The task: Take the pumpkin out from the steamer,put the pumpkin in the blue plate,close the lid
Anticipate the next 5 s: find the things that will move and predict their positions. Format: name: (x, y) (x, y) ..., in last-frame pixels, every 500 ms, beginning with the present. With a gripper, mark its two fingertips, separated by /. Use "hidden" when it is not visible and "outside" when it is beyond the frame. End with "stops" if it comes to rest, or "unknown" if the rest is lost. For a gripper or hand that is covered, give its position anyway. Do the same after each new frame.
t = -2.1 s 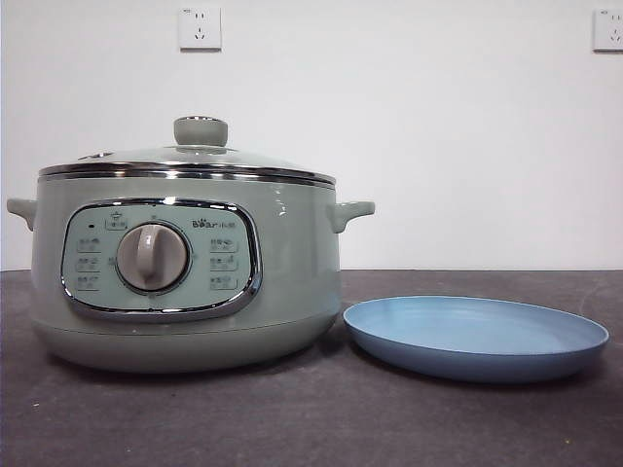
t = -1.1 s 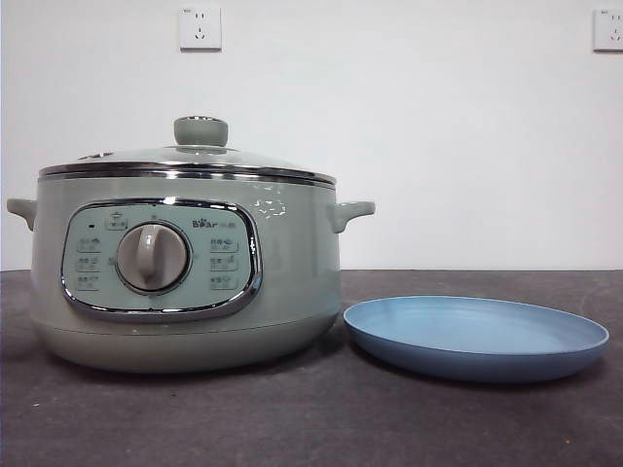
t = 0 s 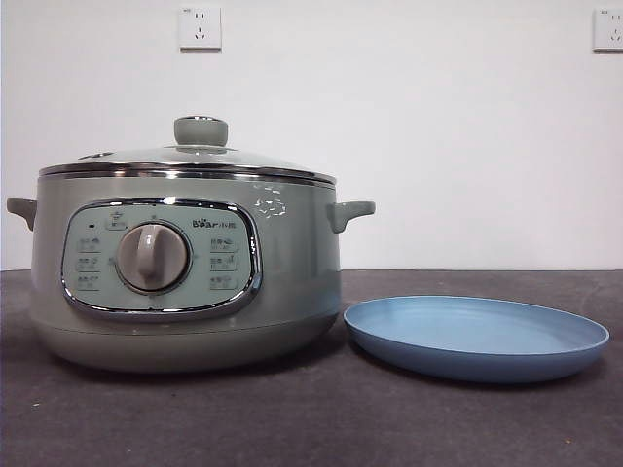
glass steamer lid: (188, 159) (188, 159) (188, 159) (188, 159) (188, 159) (187, 156) (158, 79) hidden hidden hidden hidden
left gripper: outside (34, 9)/(73, 0) (117, 51)/(174, 3) (181, 131)/(242, 105) (183, 145)/(232, 137) (184, 142)/(225, 137) outside outside outside outside outside
right gripper: outside (560, 0)/(598, 13) (561, 0)/(599, 17) (564, 0)/(602, 21) (564, 0)/(602, 21) (564, 0)/(603, 22) (520, 0)/(567, 39) (388, 1)/(454, 66) (211, 69)/(300, 117) (152, 185)/(249, 200) (199, 149)/(292, 159)

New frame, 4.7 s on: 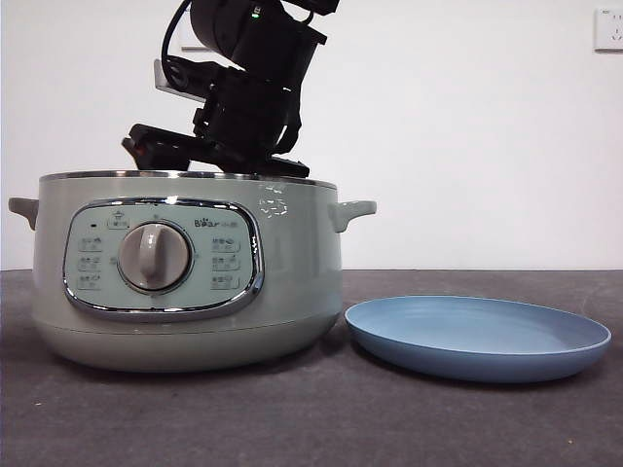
glass steamer lid: hidden hidden (112, 3) (121, 2) (127, 2) (120, 26) (161, 123) (176, 141) (187, 156) stops
orange pumpkin: hidden (285, 91) (573, 100) (516, 232) (484, 311) stops
left gripper: outside outside outside outside outside outside (157, 96)/(204, 96) (170, 118)/(225, 113) (171, 134)/(235, 121) outside outside
right gripper: (161, 238)/(259, 245) (238, 74)/(325, 86) (518, 115)/(609, 91) (465, 233)/(552, 219) (430, 300)/(520, 294) (424, 217)/(519, 225) (440, 113)/(535, 133) (451, 116)/(547, 135) (466, 116)/(565, 135) outside outside

